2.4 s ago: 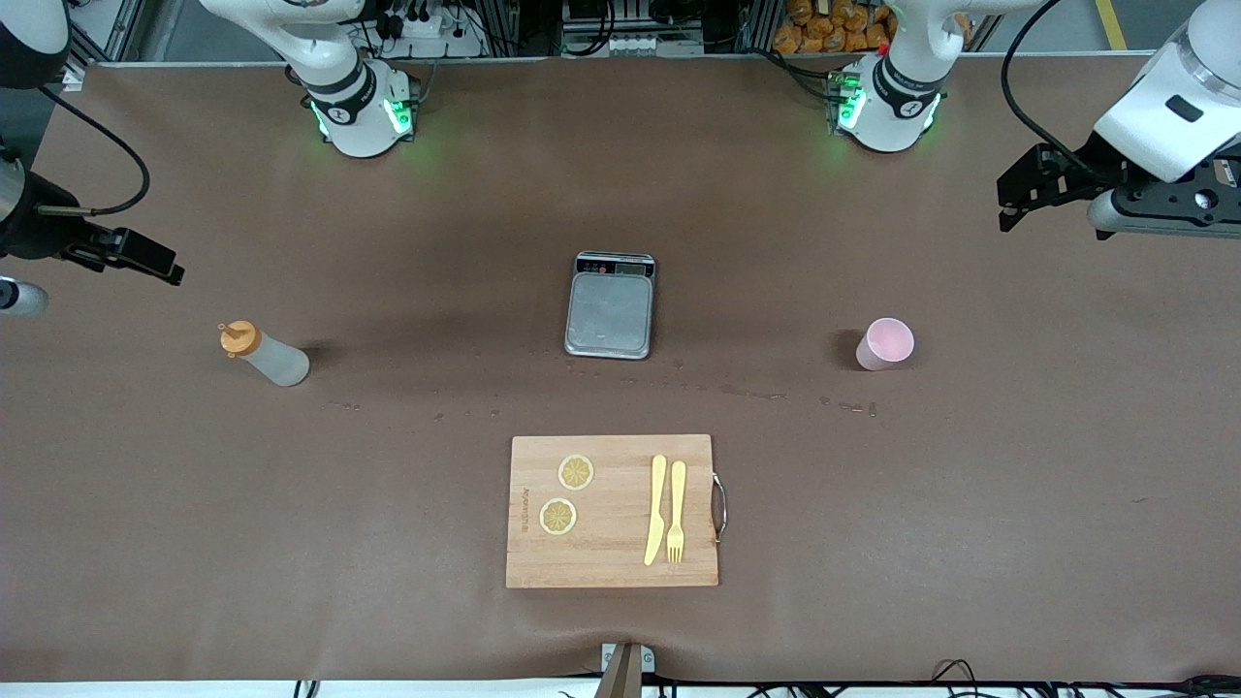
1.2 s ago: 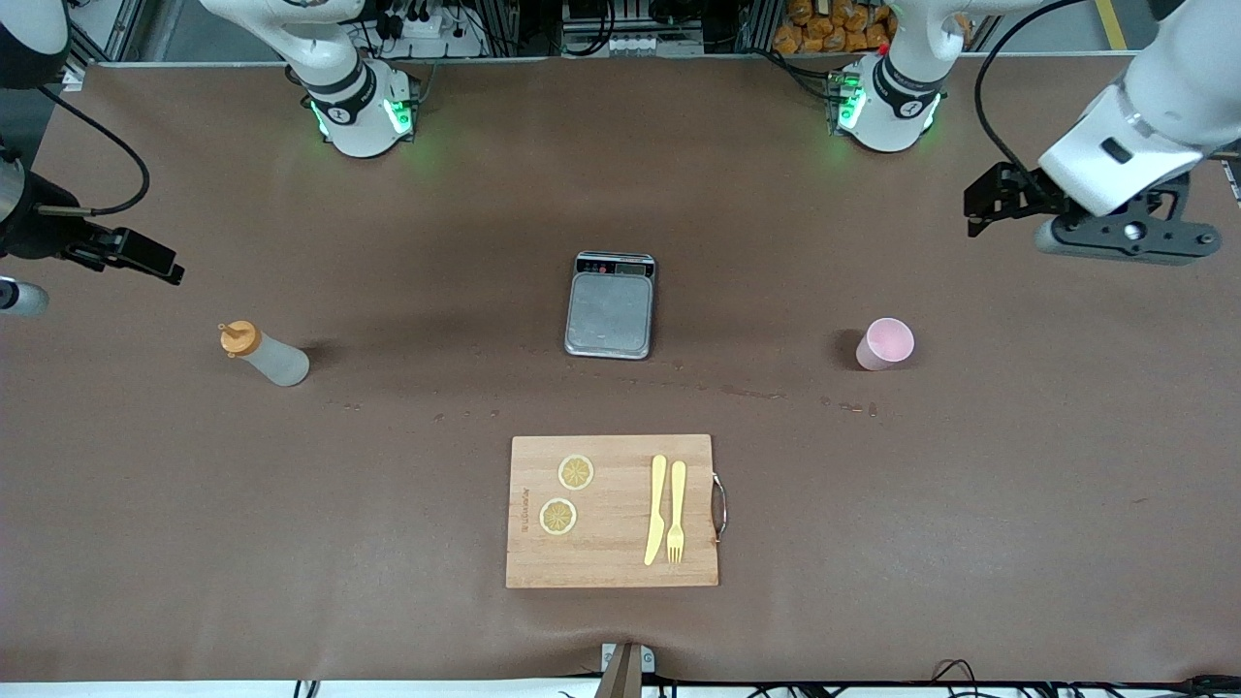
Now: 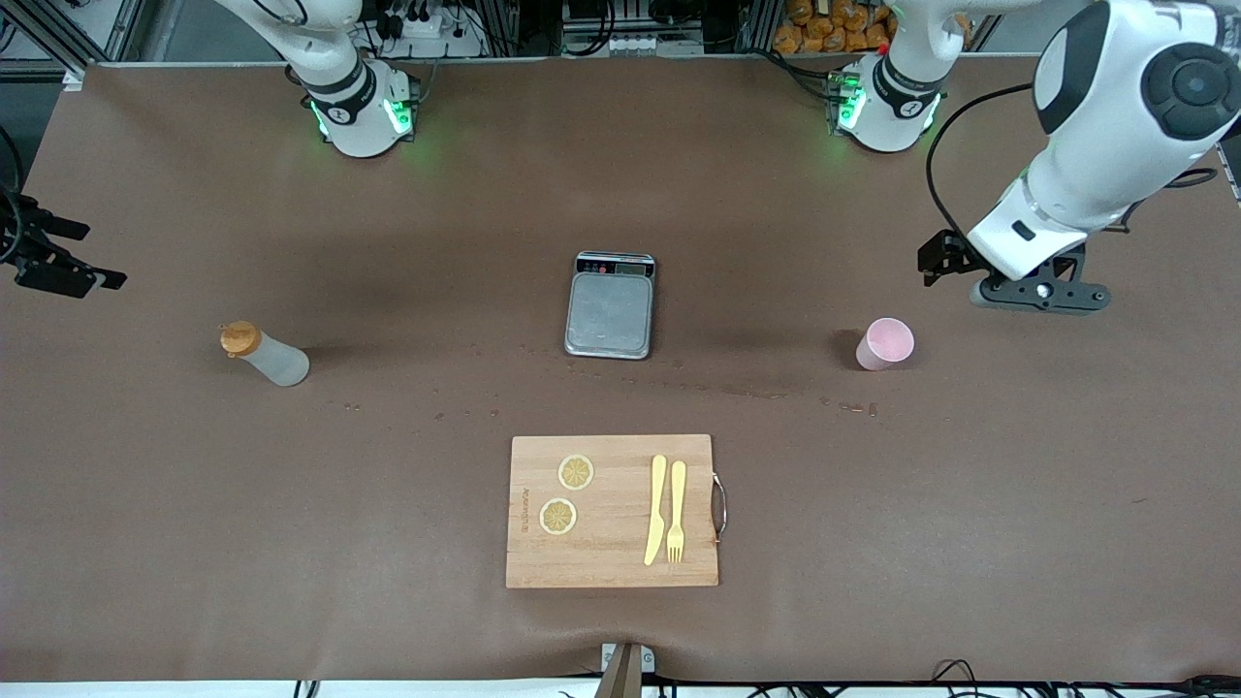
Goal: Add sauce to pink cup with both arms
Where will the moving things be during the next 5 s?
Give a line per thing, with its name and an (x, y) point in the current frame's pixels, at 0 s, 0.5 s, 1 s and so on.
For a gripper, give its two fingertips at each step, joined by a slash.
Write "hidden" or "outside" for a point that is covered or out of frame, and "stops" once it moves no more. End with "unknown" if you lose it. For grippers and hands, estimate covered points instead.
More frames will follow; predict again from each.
pink cup: (884, 343) (884, 343) (884, 343) (884, 343) (884, 343) (884, 343) (890, 348) (900, 357) (833, 351) (693, 301) (623, 301)
robot's left gripper: (929, 280)/(998, 286) (907, 291)/(970, 297) (886, 305)/(944, 310) (890, 327)/(945, 330) (881, 342)/(933, 345) (874, 353)/(915, 355) (893, 359)/(898, 359) (916, 362)/(918, 362) (849, 359)/(851, 359) (709, 305)/(711, 305) (620, 290)/(623, 291)
robot's right gripper: (88, 235)/(123, 280) (119, 256)/(130, 310) (149, 285)/(148, 340) (169, 309)/(158, 363) (201, 320)/(192, 372) (223, 331)/(214, 381) (241, 333)/(234, 382) (264, 335)/(261, 384) (276, 336)/(275, 380) (280, 344)/(279, 371) (278, 355)/(278, 377)

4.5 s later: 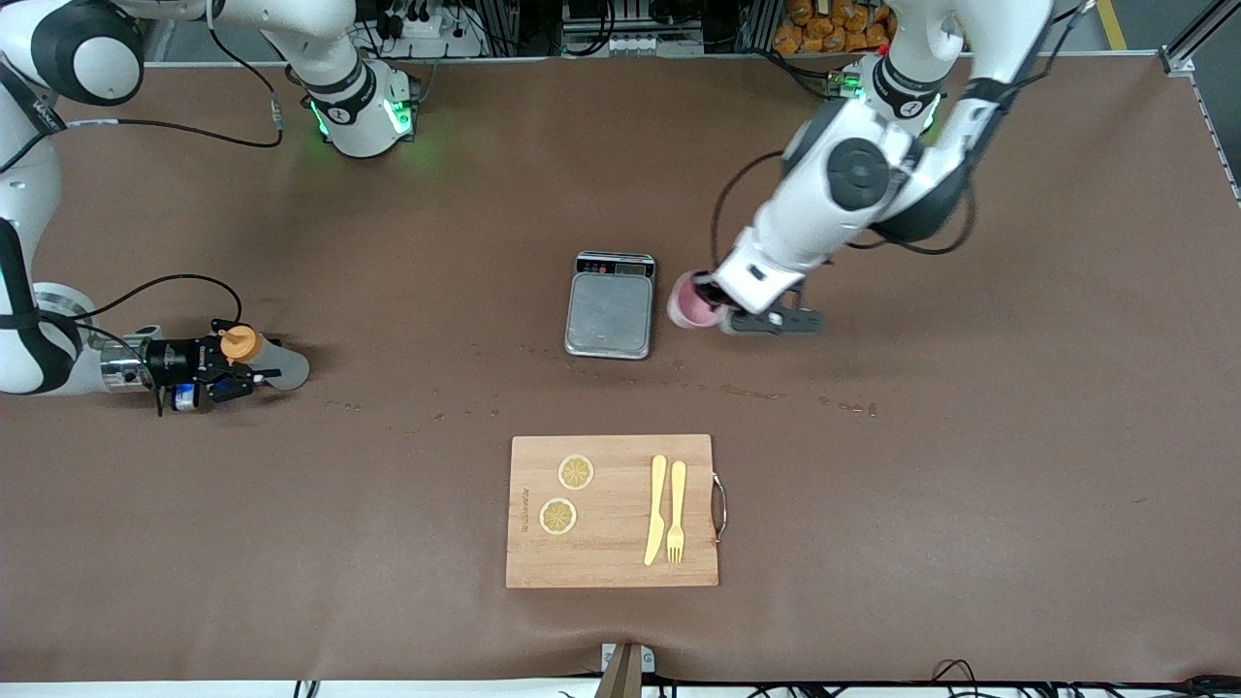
pink cup: (696, 301) (626, 301) (600, 313) stops
sauce bottle with orange cap: (268, 361) (266, 371) (260, 378) (265, 383) (286, 387) (332, 383) (405, 368) (470, 346) (502, 329) stops
robot's left gripper: (715, 307)/(717, 307) (621, 289)/(623, 289) (617, 317)/(619, 317) (603, 323)/(638, 323) (611, 313)/(667, 312) (694, 316)/(758, 316) (797, 312)/(867, 318) (931, 289)/(1008, 302) (1003, 250)/(1086, 263) (1011, 235)/(1096, 238) (1001, 235)/(1082, 235)
robot's right gripper: (280, 344)/(279, 371) (277, 354)/(277, 377) (270, 365)/(271, 386) (277, 367)/(280, 389) (298, 376)/(301, 399) (340, 371)/(343, 395) (402, 360)/(404, 384) (458, 335)/(460, 359) (486, 319)/(486, 342) (474, 308)/(475, 330) (471, 312)/(471, 334)

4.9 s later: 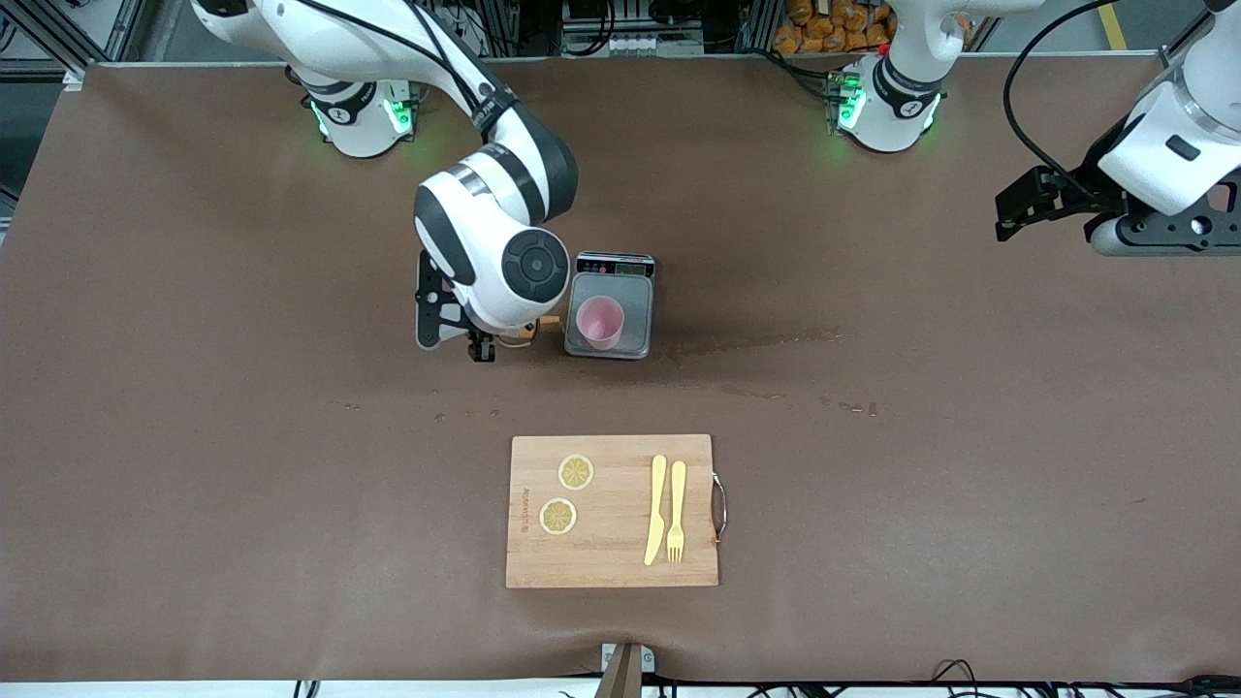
sauce bottle with orange cap: (498, 322) (510, 323) (475, 330) (416, 335) (315, 331) (240, 330) (248, 337) stops
robot's right gripper: (470, 311)/(470, 333) (478, 312)/(478, 333) (470, 316)/(471, 338) (412, 324)/(415, 347) (297, 318)/(303, 342) (241, 311)/(247, 332) (262, 322)/(266, 340) (263, 334)/(265, 352) (238, 329)/(242, 375) (165, 318)/(170, 365) (141, 315)/(163, 360)

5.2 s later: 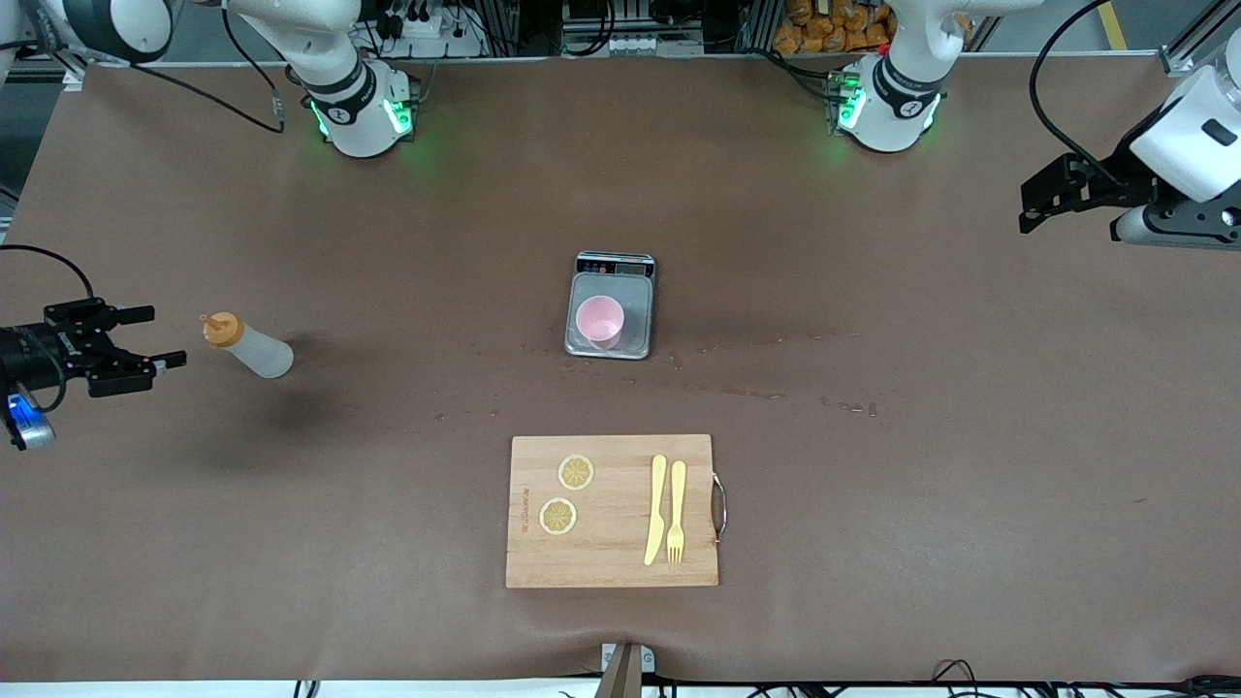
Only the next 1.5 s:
robot's right gripper: (156, 313)/(186, 355) (172, 298)/(216, 333) (140, 253)/(202, 283) (66, 223)/(138, 236)

